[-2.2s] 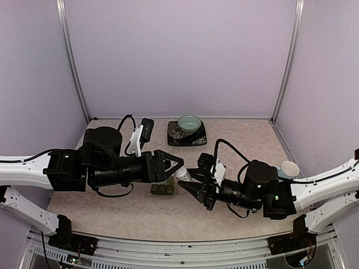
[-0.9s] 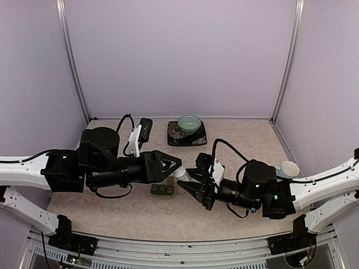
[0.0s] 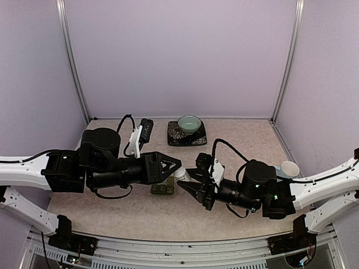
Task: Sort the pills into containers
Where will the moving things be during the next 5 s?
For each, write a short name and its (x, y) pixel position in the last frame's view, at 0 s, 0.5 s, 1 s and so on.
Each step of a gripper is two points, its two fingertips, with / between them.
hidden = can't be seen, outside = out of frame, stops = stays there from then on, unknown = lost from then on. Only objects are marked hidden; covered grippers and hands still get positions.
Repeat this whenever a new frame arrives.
white pill bottle: (181, 174) (181, 174) (181, 173) (180, 173) (180, 174) (177, 172) (175, 174) (176, 176) (179, 180) (182, 185) (184, 186)
robot's left gripper: (172, 164)/(180, 163) (172, 164)/(181, 164) (173, 165)/(180, 164) (171, 164)/(181, 164) (172, 164)/(180, 163) (170, 163)/(176, 162) (167, 167)/(174, 167) (170, 166)/(176, 166) (172, 171)/(178, 173) (178, 173)/(184, 176) (180, 173)/(185, 176)
robot's right gripper: (178, 182)/(183, 174) (178, 183)/(183, 174) (178, 181)/(183, 173) (178, 182)/(182, 173) (177, 183)/(182, 174) (174, 181)/(179, 173) (172, 184)/(178, 175) (175, 184)/(180, 175) (176, 190)/(180, 182) (181, 194)/(184, 186) (182, 195)/(184, 187)

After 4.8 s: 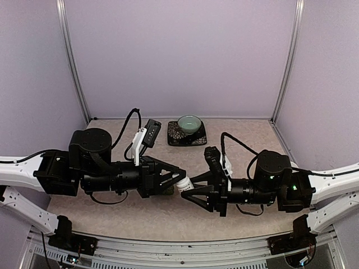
white pill bottle: (184, 184) (183, 188) (186, 196) (187, 203) (188, 208) (188, 204) (186, 198) (185, 194) (186, 192) (187, 189) (189, 187)
robot's left gripper: (180, 171)/(185, 174) (181, 175)/(186, 179) (184, 182)/(187, 188) (186, 189)/(188, 196) (186, 194)/(188, 204) (181, 206)/(181, 222) (167, 176)/(180, 201) (174, 165)/(194, 182) (174, 165)/(193, 182) (167, 163)/(185, 178) (160, 161)/(178, 174)
robot's right gripper: (182, 194)/(184, 185) (182, 198)/(183, 189) (186, 207)/(185, 197) (188, 213)/(186, 203) (190, 217)/(187, 208) (192, 213)/(187, 205) (185, 206)/(183, 198) (184, 204)/(183, 196) (185, 202)/(184, 194) (187, 199)/(186, 190) (190, 198)/(189, 189)

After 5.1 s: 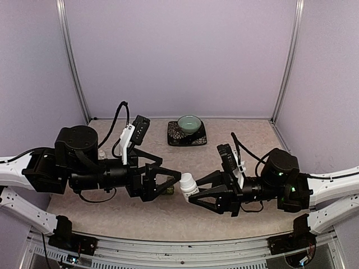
white pill bottle: (189, 187) (187, 188) (187, 188) (187, 188) (187, 186) (192, 180) (193, 181) (188, 186) (188, 186) (189, 184) (192, 183)
robot's left gripper: (162, 161)/(180, 175) (185, 168)/(206, 184) (182, 158)/(201, 173) (181, 160)/(200, 173) (178, 161)/(196, 173) (166, 162)/(182, 173) (157, 160)/(174, 171) (183, 163)/(202, 176) (182, 162)/(201, 175) (179, 163)/(195, 174) (174, 165)/(189, 175)

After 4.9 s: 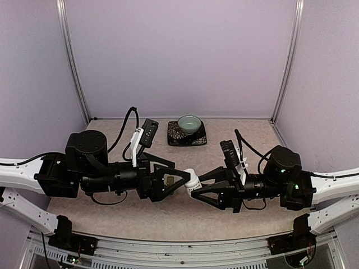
white pill bottle: (192, 183) (193, 181) (192, 181) (190, 183) (190, 182) (186, 178) (157, 162) hidden hidden hidden (131, 151)
robot's left gripper: (174, 165)/(189, 175) (170, 165)/(185, 176) (178, 166)/(193, 177) (186, 169)/(196, 176) (189, 170)/(195, 175) (189, 169)/(194, 173) (163, 148)/(169, 150) (130, 149)/(137, 149) (123, 143)/(128, 142) (124, 146)/(133, 145) (115, 138)/(136, 133)
robot's right gripper: (192, 194)/(191, 185) (194, 192)/(193, 183) (189, 194)/(189, 186) (189, 194)/(189, 186) (189, 192)/(189, 184) (189, 192)/(189, 181) (191, 193)/(197, 170) (201, 194)/(208, 172) (206, 197)/(213, 175) (205, 198)/(212, 176) (199, 189)/(209, 174)

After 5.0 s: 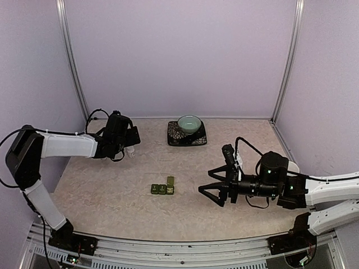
robot's left gripper: (115, 138)/(136, 133) (124, 160)/(145, 156) (124, 181)/(145, 178) (132, 187)/(153, 185) (134, 190)/(155, 189) (138, 189)/(157, 188) (140, 189)/(158, 187) (142, 188)/(158, 187) stops
robot's right gripper: (199, 189)/(209, 174) (194, 170)/(201, 165) (185, 169)/(191, 169) (178, 169)/(184, 170) (172, 175)/(179, 176) (166, 177)/(173, 178) (167, 181)/(172, 181) (169, 185)/(171, 184) (167, 192)/(169, 191) (164, 193)/(168, 190) (164, 197)/(167, 193)

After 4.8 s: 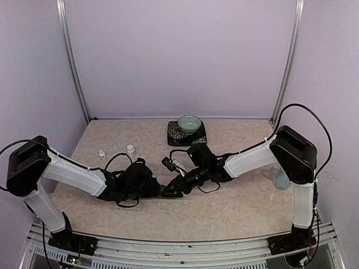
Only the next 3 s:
green pill organizer: (162, 190) (162, 190) (163, 190) (165, 191) (167, 192) (169, 191) (171, 191)
robot's left gripper: (143, 188)/(159, 186) (143, 188)/(159, 186) (143, 188)/(160, 187) (146, 186)/(164, 185) (153, 189)/(170, 188) (158, 195)/(176, 195) (128, 165)/(148, 162)
robot's right gripper: (163, 196)/(167, 192) (165, 198)/(168, 195) (167, 187)/(173, 178) (184, 203)/(194, 189) (192, 208)/(205, 193) (197, 200)/(211, 187) (228, 171)/(247, 161)

